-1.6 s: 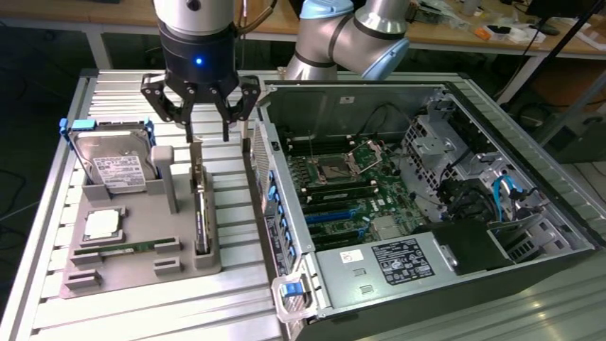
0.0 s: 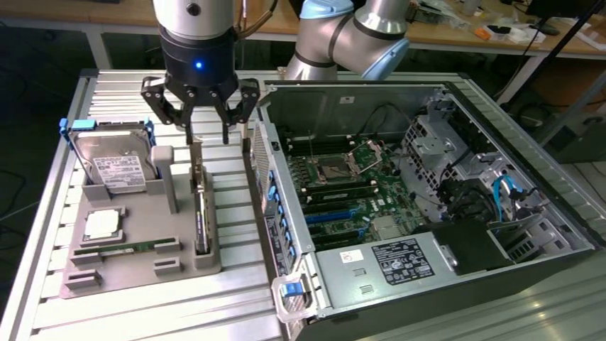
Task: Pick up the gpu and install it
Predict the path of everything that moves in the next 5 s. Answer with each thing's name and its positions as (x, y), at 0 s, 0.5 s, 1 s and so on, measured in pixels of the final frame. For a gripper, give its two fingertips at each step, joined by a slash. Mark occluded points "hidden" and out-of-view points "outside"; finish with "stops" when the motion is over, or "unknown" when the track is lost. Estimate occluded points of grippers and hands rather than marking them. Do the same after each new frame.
gripper: (225, 140)/(193, 141) (224, 141)/(193, 142) (224, 143)/(193, 144) (224, 143)/(193, 145) (224, 144)/(193, 146) (225, 145)/(193, 146) (224, 146)/(193, 147) (223, 148)/(192, 149) (221, 150)/(191, 151) (220, 151)/(189, 153) (219, 155)/(188, 157)

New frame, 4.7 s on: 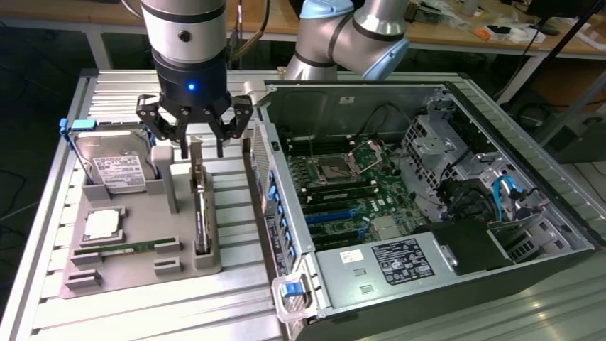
gripper: (219, 153)/(188, 155) (218, 157)/(187, 159) (218, 161)/(186, 162) (217, 163)/(185, 165) (216, 165)/(184, 167) (215, 167)/(183, 169) (215, 168)/(183, 170) stops

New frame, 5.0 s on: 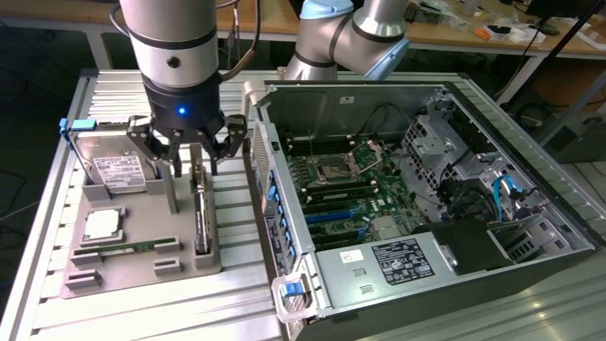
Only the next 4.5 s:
gripper: (214, 172)/(182, 174) (213, 172)/(182, 174) (213, 173)/(181, 175) (213, 174)/(181, 175) (213, 174)/(181, 176) (213, 174)/(181, 176) (213, 175)/(182, 177) (214, 180)/(182, 182) (214, 184)/(183, 186) (215, 189)/(183, 191)

